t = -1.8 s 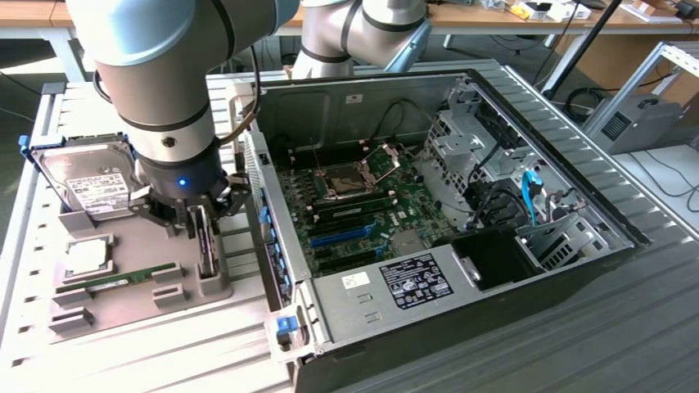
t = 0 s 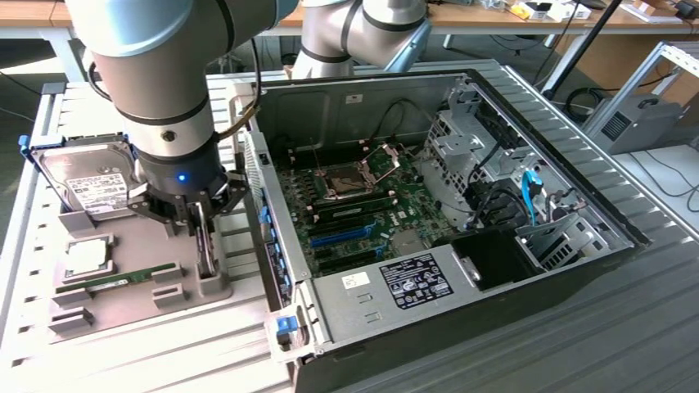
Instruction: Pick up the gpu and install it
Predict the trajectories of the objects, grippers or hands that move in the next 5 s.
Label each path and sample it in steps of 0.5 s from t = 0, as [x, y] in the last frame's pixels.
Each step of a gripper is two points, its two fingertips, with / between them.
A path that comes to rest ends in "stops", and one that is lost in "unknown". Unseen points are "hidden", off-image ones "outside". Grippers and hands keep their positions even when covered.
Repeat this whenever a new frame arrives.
graphics card: [204, 236] [201, 224] [198, 213] [195, 202] [192, 190] [189, 177] [185, 163] [181, 148] [179, 138] [180, 134] [180, 131]
gripper: [210, 223]/[196, 225] [208, 217]/[195, 220] [206, 209]/[192, 212] [202, 193]/[187, 196] [198, 179]/[183, 182] [194, 160]/[177, 162] [190, 146]/[173, 149] [187, 133]/[169, 135] [184, 120]/[165, 122] stops

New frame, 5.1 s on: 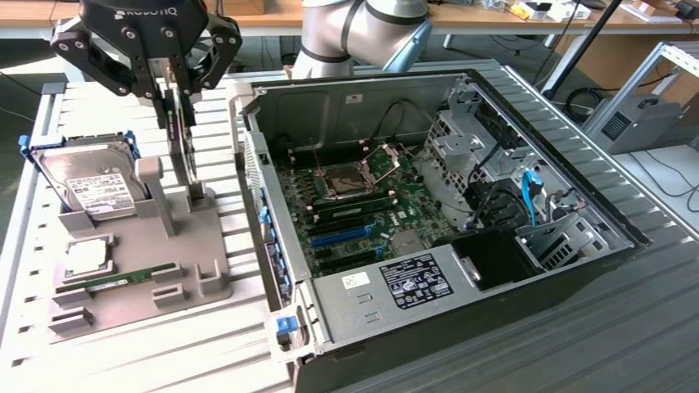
graphics card: [180, 130] [189, 128] [200, 126] [214, 124] [229, 121] [246, 120] [266, 118] [286, 117] [303, 115] [320, 114] [338, 113]
gripper: [184, 116]/[166, 118] [193, 115]/[175, 117] [205, 113]/[187, 115] [219, 112]/[201, 114] [233, 110]/[216, 112] [253, 108]/[236, 110] [269, 106]/[253, 108] [286, 105]/[270, 106] [304, 103]/[288, 104] [321, 101]/[306, 102] [338, 99]/[323, 100]

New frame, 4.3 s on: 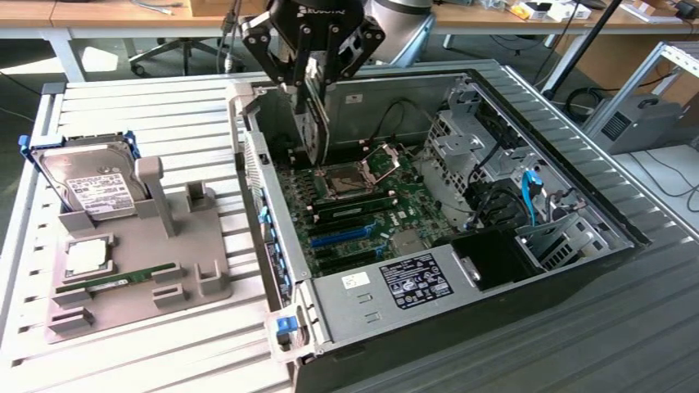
graphics card: [312, 115] [330, 114] [348, 112] [367, 110] [381, 108] [393, 107] [409, 104] [423, 101] [439, 97] [450, 95] [455, 94]
gripper: [315, 101]/[299, 103] [331, 100]/[316, 101] [351, 97]/[336, 99] [368, 96]/[354, 97] [383, 94]/[370, 95] [400, 92]/[387, 94] [416, 91]/[403, 92] [429, 89]/[417, 90] [447, 87]/[435, 89] [461, 86]/[450, 87] [470, 85]/[458, 86]

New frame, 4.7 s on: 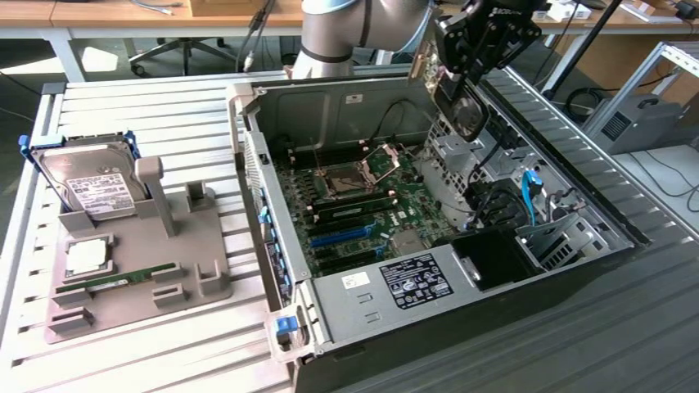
gripper: [466, 85]/[454, 87] [470, 85]/[458, 86] [470, 85]/[459, 86] [472, 87]/[461, 88] [475, 89]/[464, 91] [478, 92]/[467, 93] stops

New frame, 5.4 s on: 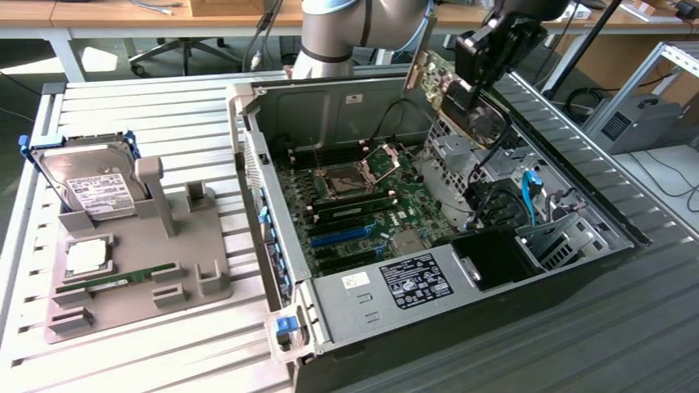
graphics card: [461, 99] [458, 99] [456, 100] [454, 100] [451, 102] [450, 103] [448, 105] [447, 106] stops

